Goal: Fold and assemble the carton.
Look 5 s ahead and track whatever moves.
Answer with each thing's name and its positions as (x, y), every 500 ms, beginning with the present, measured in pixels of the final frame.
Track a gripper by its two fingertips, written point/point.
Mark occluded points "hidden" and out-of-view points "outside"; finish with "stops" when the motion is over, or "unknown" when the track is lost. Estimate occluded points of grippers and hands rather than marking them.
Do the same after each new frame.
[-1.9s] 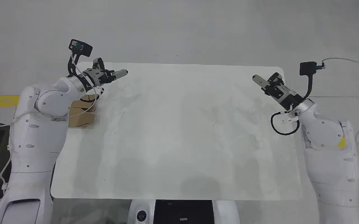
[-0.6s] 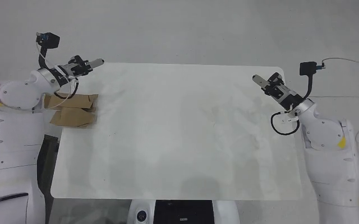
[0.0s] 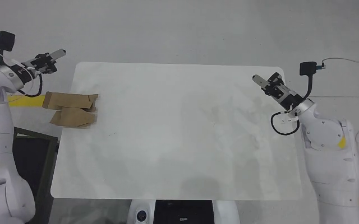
brown cardboard carton: (72, 109) (72, 109) (73, 109) (75, 109) (76, 109) (76, 94) (86, 73) (120, 66) (143, 80) (156, 96) (162, 109)
robot's left gripper: (52, 65)/(63, 51) (34, 75)/(44, 56) (31, 96)/(45, 77) (41, 110)/(57, 90) (50, 107)/(57, 97) (46, 86)/(46, 86) (56, 57)/(56, 57) (93, 38)/(93, 38) (124, 49)/(125, 49) (142, 68)/(142, 68) (152, 78)/(152, 78)
robot's right gripper: (253, 78)/(267, 76) (253, 78)/(267, 76) (253, 78)/(267, 76) (253, 78)/(267, 76) (253, 78)/(267, 76) (253, 78)/(267, 76) (253, 78)/(267, 76) (253, 78)/(267, 76) (253, 78)/(267, 76) (238, 88)/(247, 84) (205, 111)/(206, 100)

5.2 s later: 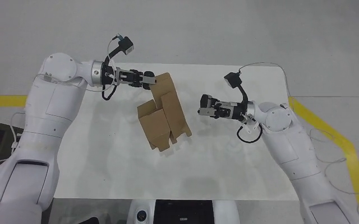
brown cardboard carton: (164, 114) (167, 118) (170, 123) (167, 122) (173, 109) (176, 100) (179, 91) (182, 87) (178, 85) (171, 83) (169, 86)
robot's left gripper: (156, 82)/(156, 82) (164, 88)/(165, 88) (166, 89)/(166, 89) (166, 91)/(166, 91) (150, 75)/(150, 72) (148, 85)/(151, 85) (157, 93)/(158, 90) (164, 97)/(164, 97) (161, 96)/(161, 95) (151, 94)/(151, 94) (151, 96)/(151, 96)
robot's right gripper: (200, 113)/(198, 102) (190, 115)/(186, 106) (184, 117)/(182, 108) (177, 116)/(177, 116) (185, 104)/(185, 104) (194, 84)/(194, 84) (192, 85)/(192, 85) (197, 83)/(197, 83) (212, 78)/(206, 80) (210, 82)/(204, 83) (208, 84)/(202, 85)

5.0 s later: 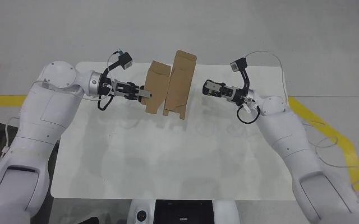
brown cardboard carton: (169, 86) (171, 103) (175, 123) (177, 136) (177, 137) (176, 138) (175, 138) (178, 127) (179, 111) (178, 102) (177, 100)
robot's left gripper: (151, 96)/(151, 96) (151, 110)/(152, 110) (155, 130)/(155, 130) (156, 138)/(156, 138) (156, 137)/(156, 137) (155, 136)/(155, 136) (155, 135)/(155, 135) (148, 123)/(150, 119) (145, 109)/(145, 96) (154, 104)/(151, 85) (152, 100)/(145, 80)
robot's right gripper: (208, 84)/(202, 85) (213, 86)/(207, 89) (216, 90)/(212, 92) (204, 103)/(199, 106) (200, 114)/(194, 117) (198, 119)/(193, 122) (191, 124)/(191, 124) (193, 117)/(193, 117) (198, 99)/(198, 99) (195, 96)/(195, 96) (194, 95)/(194, 95)

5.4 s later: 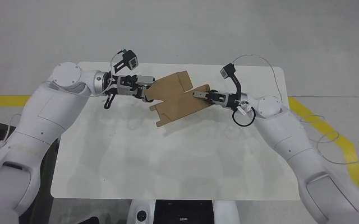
brown cardboard carton: (176, 98) (176, 98) (176, 98) (176, 98) (174, 99) (168, 104) (166, 108) (168, 113) (169, 116) stops
robot's left gripper: (154, 96)/(153, 79) (157, 93)/(158, 81) (158, 92)/(160, 87) (158, 94)/(160, 91) (159, 94)/(160, 94) (156, 95)/(156, 94) (158, 108)/(158, 108) (158, 110)/(158, 110) (159, 114)/(159, 114) (157, 116)/(157, 116) (159, 117)/(159, 117)
robot's right gripper: (193, 94)/(193, 94) (192, 94)/(192, 94) (193, 93)/(193, 94) (192, 93)/(192, 93) (192, 94)/(192, 94) (208, 87)/(206, 87) (196, 107)/(182, 104) (191, 108)/(180, 105) (191, 106)/(177, 107) (187, 105)/(176, 107) (174, 112)/(171, 112)

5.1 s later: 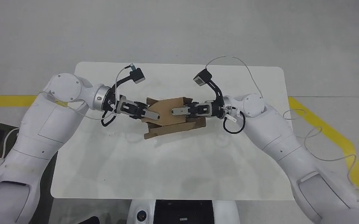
brown cardboard carton: (172, 116) (175, 116) (178, 115) (177, 115) (176, 115) (181, 110) (177, 119) (172, 126) (173, 120) (178, 104) (180, 92)
robot's left gripper: (159, 117)/(159, 117) (158, 118)/(158, 118) (157, 116)/(148, 112) (163, 114)/(160, 118) (166, 115)/(165, 120) (155, 105)/(148, 99) (154, 103)/(147, 91) (159, 107)/(151, 99) (152, 94)/(146, 89) (156, 101)/(152, 101) (160, 107)/(156, 107)
robot's right gripper: (173, 112)/(171, 112) (172, 113)/(172, 113) (173, 110)/(173, 110) (172, 110)/(172, 110) (170, 111)/(170, 111) (176, 105)/(176, 105) (172, 117)/(172, 117) (165, 124)/(165, 124) (169, 115)/(169, 115) (178, 98)/(178, 98) (179, 84)/(179, 84)

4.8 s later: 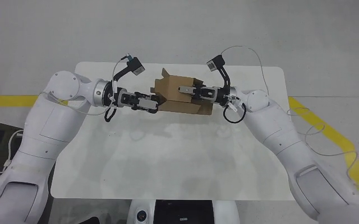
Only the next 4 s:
brown cardboard carton: (181, 94) (177, 89) (174, 86) (171, 88) (177, 90) (183, 93) (185, 94) (182, 96) (178, 99)
robot's left gripper: (159, 106)/(156, 105) (163, 109)/(159, 110) (163, 107)/(161, 109) (162, 107)/(159, 109) (154, 100)/(150, 99) (140, 93)/(146, 86) (143, 97)/(155, 93) (149, 101)/(161, 99) (149, 101)/(160, 98)
robot's right gripper: (179, 89)/(179, 89) (177, 81)/(176, 81) (170, 86)/(170, 86) (169, 89)/(169, 89) (177, 85)/(177, 85) (183, 91)/(183, 91) (187, 91)/(187, 91) (182, 94)/(182, 94) (175, 101)/(175, 101)

